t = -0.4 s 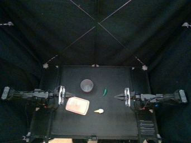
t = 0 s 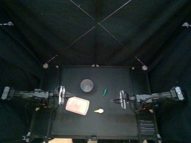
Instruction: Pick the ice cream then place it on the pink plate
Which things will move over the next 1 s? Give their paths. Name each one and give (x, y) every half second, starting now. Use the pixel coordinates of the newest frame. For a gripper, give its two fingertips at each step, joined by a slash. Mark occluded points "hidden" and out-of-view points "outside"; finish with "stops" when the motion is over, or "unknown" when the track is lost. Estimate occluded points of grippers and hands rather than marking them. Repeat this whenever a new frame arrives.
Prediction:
right gripper: (110, 101)/(110, 100) (107, 115)/(106, 106) (100, 114)/(99, 108)

